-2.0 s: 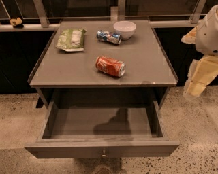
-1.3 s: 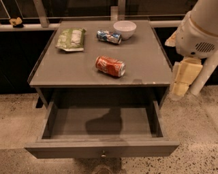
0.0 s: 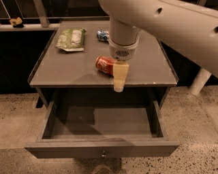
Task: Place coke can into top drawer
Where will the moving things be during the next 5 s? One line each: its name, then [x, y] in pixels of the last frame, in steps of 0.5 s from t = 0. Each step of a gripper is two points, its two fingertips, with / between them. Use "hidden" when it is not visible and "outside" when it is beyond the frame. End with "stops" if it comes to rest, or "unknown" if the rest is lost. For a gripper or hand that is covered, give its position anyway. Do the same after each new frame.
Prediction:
robot gripper with yellow fingers: [119, 90]/[121, 46] [114, 88]/[117, 46] [109, 86]/[114, 45] [111, 85]/[117, 45] [112, 82]/[117, 45] [111, 78]/[116, 46] [111, 78]/[115, 47] [113, 73]/[115, 54] [114, 73]/[116, 57] [114, 75]/[117, 58] [116, 79]/[119, 62]

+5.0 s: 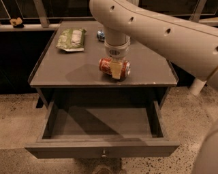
red coke can: [115, 68] [120, 78] [123, 82] [135, 79] [147, 81] [141, 92] [133, 100] [135, 102] [141, 106] [147, 110] [147, 114]
robot gripper with yellow fingers: [116, 79]/[119, 62] [121, 90]/[124, 71] [124, 94]/[126, 75] [134, 91]/[138, 71] [146, 93]/[150, 73] [141, 104]/[144, 85] [134, 112]/[136, 93] [136, 114]/[138, 95] [142, 119]/[145, 99] [149, 123]/[151, 103] [150, 127]/[153, 106]

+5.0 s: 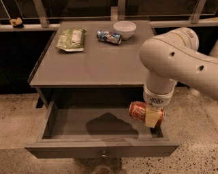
red coke can: [147, 114] [143, 118] [139, 122] [139, 122] [131, 124] [125, 126] [124, 125] [123, 125] stops
robot gripper with yellow fingers: [150, 127]/[153, 106] [145, 131]/[148, 111] [140, 135]/[143, 115] [139, 135]/[143, 115] [132, 137]/[137, 119] [126, 139]/[131, 121] [125, 138]/[131, 120] [124, 138]/[130, 120] [123, 137]/[129, 120] stops

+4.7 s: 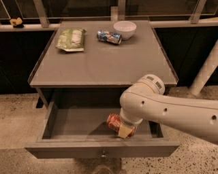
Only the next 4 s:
red coke can: [122, 125] [122, 124] [122, 121] [122, 118] [121, 121] [119, 125] [118, 126] [118, 125] [119, 122]
robot gripper with yellow fingers: [122, 138]/[128, 120] [122, 137]/[129, 119] [123, 133]/[129, 116] [123, 130]/[129, 114] [122, 133]/[127, 117] [120, 136]/[125, 120] [120, 137]/[124, 121] [120, 136]/[124, 120] [120, 134]/[125, 116]

